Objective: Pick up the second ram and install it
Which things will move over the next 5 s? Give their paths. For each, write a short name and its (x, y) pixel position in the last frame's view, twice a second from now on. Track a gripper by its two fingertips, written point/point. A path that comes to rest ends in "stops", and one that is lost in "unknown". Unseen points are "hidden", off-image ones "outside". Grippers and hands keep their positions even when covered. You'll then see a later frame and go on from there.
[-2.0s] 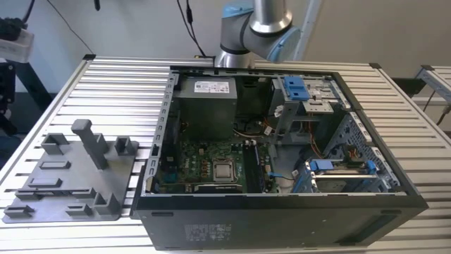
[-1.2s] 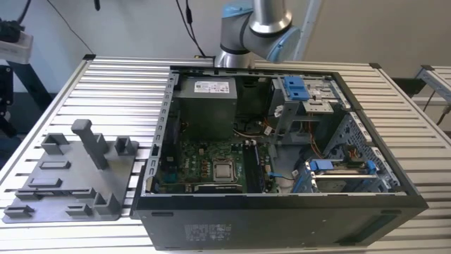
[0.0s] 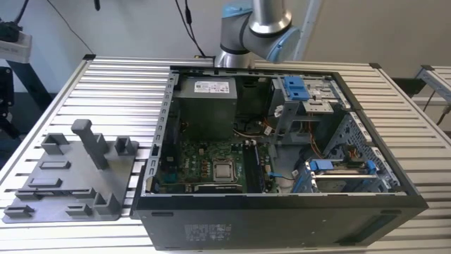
gripper: (12, 139)/(12, 140) (12, 140)/(12, 140) (12, 140)/(12, 140) (12, 140)/(12, 140) (12, 140)/(12, 140) (15, 135)/(8, 145) (18, 131)/(4, 149) (19, 130)/(4, 150) (21, 133)/(8, 152) (24, 137)/(11, 156) (27, 140)/(15, 159)

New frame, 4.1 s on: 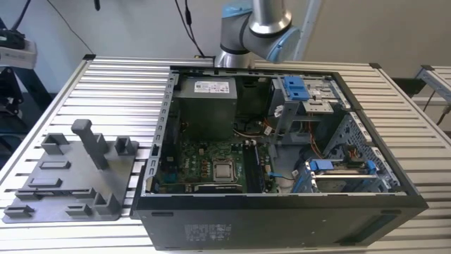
gripper: (22, 134)/(8, 153) (25, 138)/(12, 157) (27, 140)/(15, 159) (29, 144)/(17, 162) (31, 146)/(20, 165) (33, 148)/(22, 167) (35, 151)/(25, 170) (38, 154)/(28, 173) (40, 157)/(29, 175) (40, 159)/(30, 177) (42, 162)/(33, 180)

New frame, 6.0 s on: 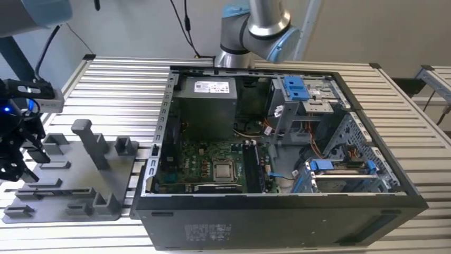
gripper: (44, 165)/(35, 183) (45, 165)/(36, 183) (47, 167)/(38, 185) (49, 170)/(40, 188) (51, 172)/(42, 190) (51, 175)/(43, 193) (52, 177)/(45, 195) (54, 179)/(47, 197) (55, 181)/(48, 198) stops

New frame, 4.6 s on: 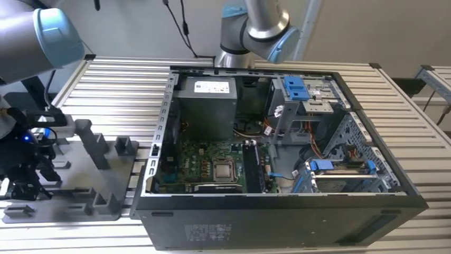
gripper: (55, 182)/(49, 200) (56, 184)/(49, 201) (57, 185)/(50, 203) (57, 186)/(50, 203) (57, 186)/(51, 203) (56, 191)/(53, 199) stops

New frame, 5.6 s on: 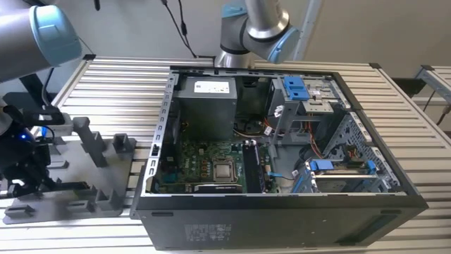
RAM module: (51, 188) (48, 184) (45, 181) (41, 175) (37, 168) (33, 164) (29, 160) (27, 157) (25, 155) (21, 149) (18, 142)
gripper: (51, 190)/(50, 192) (47, 186)/(47, 188) (44, 183)/(44, 185) (39, 178)/(38, 180) (32, 172)/(31, 174) (26, 166)/(25, 168) (23, 163)/(22, 165) (21, 161)/(20, 163) (18, 158)/(17, 160) (13, 153)/(12, 155) (7, 147)/(5, 149)

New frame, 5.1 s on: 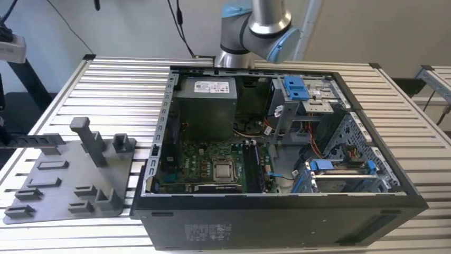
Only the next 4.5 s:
RAM module: (17, 141) (13, 133) (8, 124) (4, 115) (1, 111) (1, 111) (2, 111) (4, 111) (8, 111) (14, 111)
gripper: (5, 145)/(4, 147) outside outside outside outside outside outside outside outside outside

